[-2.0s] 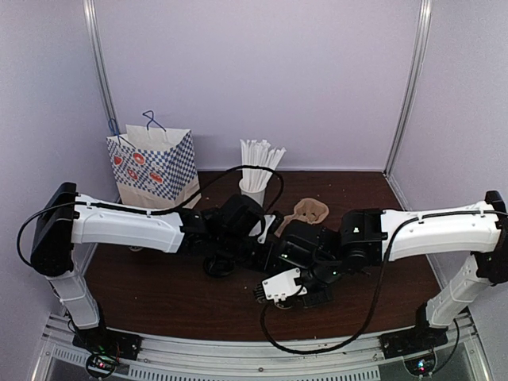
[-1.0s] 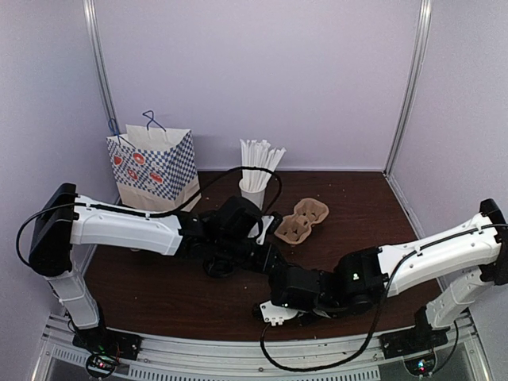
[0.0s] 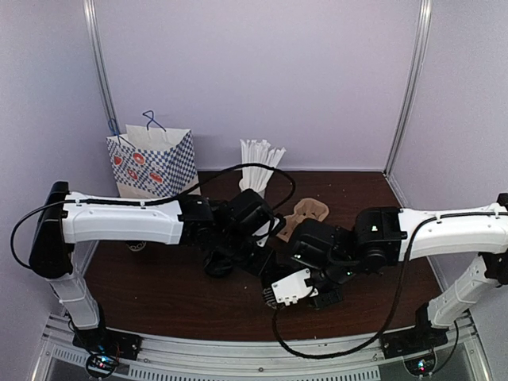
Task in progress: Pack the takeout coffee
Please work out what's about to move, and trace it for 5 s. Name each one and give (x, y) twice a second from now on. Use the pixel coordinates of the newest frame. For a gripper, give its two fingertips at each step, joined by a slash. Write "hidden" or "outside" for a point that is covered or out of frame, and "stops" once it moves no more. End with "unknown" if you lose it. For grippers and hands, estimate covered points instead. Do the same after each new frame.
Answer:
robot's left gripper: (268, 267)/(275, 271) (254, 253)/(267, 260) (265, 261)/(276, 266) (270, 264)/(279, 267) (271, 264)/(280, 267) (271, 263)/(279, 266) (271, 263)/(278, 265) (268, 261)/(276, 265) (273, 226)/(284, 232) (244, 283)/(254, 291) (259, 281)/(270, 287)
robot's right gripper: (302, 301)/(298, 287) (309, 286)/(306, 272) (294, 311)/(289, 298) (287, 303)/(283, 289) (286, 303)/(281, 289) (280, 302)/(276, 290) (276, 305)/(274, 295) (277, 304)/(273, 289) (288, 288)/(284, 272) (296, 263)/(297, 246) (295, 284)/(291, 266)

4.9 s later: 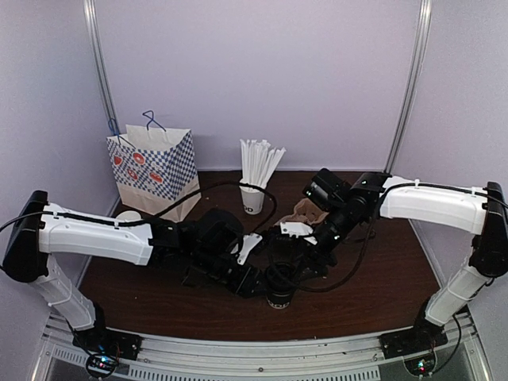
robot's left gripper: (259, 284)/(269, 290) (256, 263)/(266, 266) (257, 250)/(267, 253) (237, 262)/(248, 261) (252, 276)/(262, 274) (261, 278)/(269, 275) (265, 281)/(270, 279) (265, 285)/(268, 284) (263, 278)/(269, 278) (258, 253)/(269, 255) (225, 221)/(239, 224)
robot's right gripper: (294, 281)/(291, 263) (298, 290)/(294, 274) (307, 284)/(305, 270) (305, 268)/(307, 261) (301, 265)/(303, 262) (301, 266)/(303, 265) (299, 269)/(301, 269) (299, 272)/(301, 274) (302, 266)/(305, 265) (311, 265)/(313, 255) (288, 274)/(288, 250)

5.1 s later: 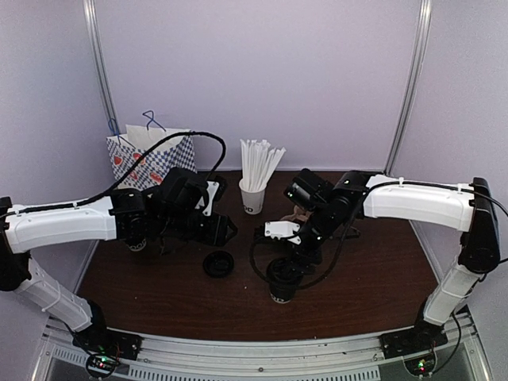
black lidded coffee cup: (284, 281) (284, 281) (284, 281) (283, 281) (295, 268) (346, 238) (381, 221) stops
black plastic lid: (218, 264) (218, 264) (218, 264) (218, 264) (218, 264) (218, 264) (218, 264) (218, 264) (218, 264) (203, 271) (160, 289)
robot's left gripper: (221, 227)/(236, 230) (215, 231)/(230, 235) (214, 233)/(229, 237) (215, 233)/(229, 237) (214, 234)/(228, 237) (212, 224)/(227, 228) (212, 215)/(226, 220) (221, 231)/(235, 241) (234, 246)/(248, 259) (214, 261)/(226, 273) (165, 272)/(179, 286)
robot's right gripper: (285, 277)/(285, 252) (286, 277)/(286, 251) (285, 285)/(283, 258) (286, 284)/(284, 258) (289, 277)/(289, 254) (356, 218)/(367, 203) (381, 213)/(394, 206) (378, 203)/(398, 196) (376, 195)/(396, 189) (374, 195)/(393, 190) (372, 197)/(390, 192)

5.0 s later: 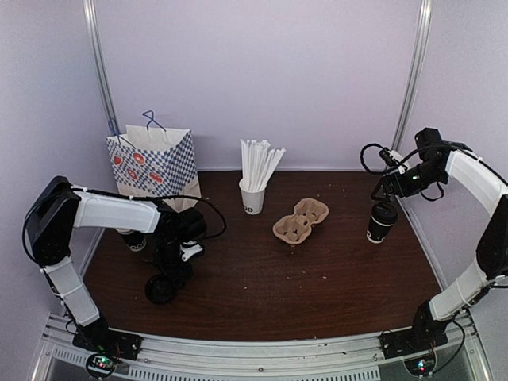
blue checkered paper bag: (155, 172) (155, 172) (157, 173) (175, 181) (203, 207) (225, 229) stops
robot's left gripper: (168, 272)/(181, 286) (186, 154)/(208, 165) (176, 147)/(186, 150) (194, 153)/(194, 153) (220, 183)/(220, 183) (250, 197)/(269, 207) (161, 127)/(185, 135) (135, 151)/(159, 157) (138, 157)/(161, 162) (141, 162)/(164, 167) (140, 163)/(163, 167)
robot's right gripper: (372, 197)/(390, 192) (372, 196)/(390, 191) (373, 198)/(390, 193) (372, 200)/(389, 196) (372, 196)/(388, 192) (373, 196)/(387, 191) (333, 202)/(342, 193) (316, 203)/(317, 203) (327, 225)/(327, 225) (323, 233)/(324, 230) (313, 218)/(313, 204)

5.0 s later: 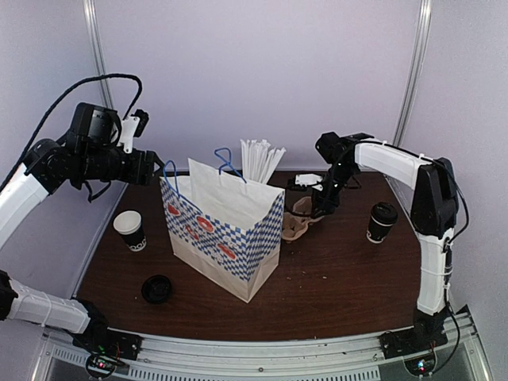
brown cardboard cup carrier: (298, 218) (301, 219) (309, 222) (317, 235) (318, 237) (320, 231) (321, 229) (321, 229) (321, 228) (322, 229) (326, 223)
robot's left gripper: (140, 162)/(163, 167) (137, 162)/(160, 166) (137, 165)/(160, 168) (142, 170)/(165, 174) (147, 170)/(169, 174) (148, 169)/(170, 173) (149, 169)/(171, 173) (149, 170)/(171, 174) (149, 170)/(171, 174) (150, 170)/(172, 174) (154, 136)/(176, 140)
robot's right gripper: (313, 218)/(314, 203) (317, 231)/(316, 217) (323, 233)/(323, 224) (325, 255)/(327, 247) (320, 226)/(321, 216) (326, 219)/(328, 211) (323, 228)/(325, 221) (320, 230)/(322, 223) (321, 227)/(324, 220) (321, 231)/(323, 226) (326, 229)/(327, 225)

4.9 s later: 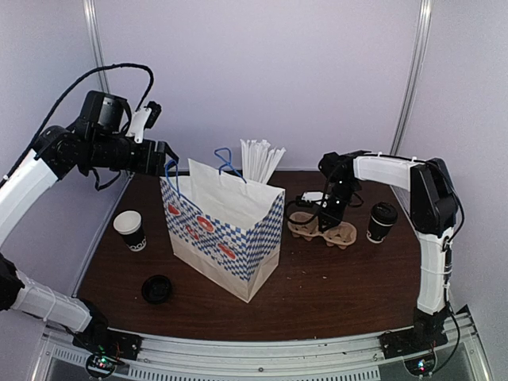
blue checkered paper bag: (224, 229) (224, 229) (223, 229) (222, 230) (236, 237) (256, 248) (273, 245) (282, 250) (290, 254) stops
brown cardboard cup carrier: (322, 229) (336, 201) (309, 172) (265, 144) (240, 159) (250, 207) (284, 228) (288, 234) (291, 240) hidden hidden
robot's left gripper: (154, 157)/(177, 160) (154, 131)/(174, 131) (177, 163)/(191, 157) (183, 188)/(193, 187) (196, 188)/(196, 188) (209, 203)/(209, 203) (224, 199)/(224, 199) (239, 214)/(244, 210) (237, 214)/(237, 213) (238, 219)/(238, 219) (236, 222)/(236, 222)
robot's right gripper: (322, 230)/(323, 226) (337, 205)/(338, 201) (327, 162)/(328, 156) (268, 148)/(270, 141) (242, 154)/(244, 145) (251, 208)/(252, 200) (281, 227)/(281, 219) (290, 240)/(290, 232) (296, 247)/(296, 240) (299, 246)/(301, 240) (295, 256)/(299, 240)

